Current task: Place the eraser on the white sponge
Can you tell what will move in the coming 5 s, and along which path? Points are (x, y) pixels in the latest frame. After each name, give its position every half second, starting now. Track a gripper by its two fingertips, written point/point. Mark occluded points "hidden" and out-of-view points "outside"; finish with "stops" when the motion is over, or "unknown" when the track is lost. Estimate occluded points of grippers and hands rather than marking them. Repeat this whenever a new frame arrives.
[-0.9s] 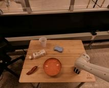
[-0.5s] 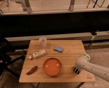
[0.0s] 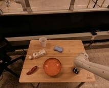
black and white striped eraser: (76, 71) (73, 69) (71, 68) (67, 67) (63, 65) (60, 63) (58, 59) (58, 58) (57, 56) (55, 55) (54, 53)
orange bowl: (52, 67) (52, 67) (52, 67) (52, 67) (51, 67) (49, 67) stops
robot's right gripper: (77, 69)/(76, 69) (76, 68)/(76, 68) (72, 67)/(72, 66) (68, 65)/(68, 64) (64, 63)/(64, 63) (61, 60)/(61, 60) (61, 57)/(60, 57) (61, 56)/(60, 55) (59, 55)/(59, 55) (57, 54)/(57, 54) (56, 52)/(55, 51)

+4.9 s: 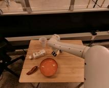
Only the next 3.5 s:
black and white striped eraser: (54, 54) (54, 51) (55, 50) (56, 49) (56, 50) stops
robot's right gripper: (56, 53)/(56, 52) (56, 50)/(56, 50) (58, 49)/(57, 48) (58, 49)/(58, 48) (60, 51)/(57, 48) (62, 53)/(56, 46) (62, 53)/(56, 46) (62, 52)/(56, 46)

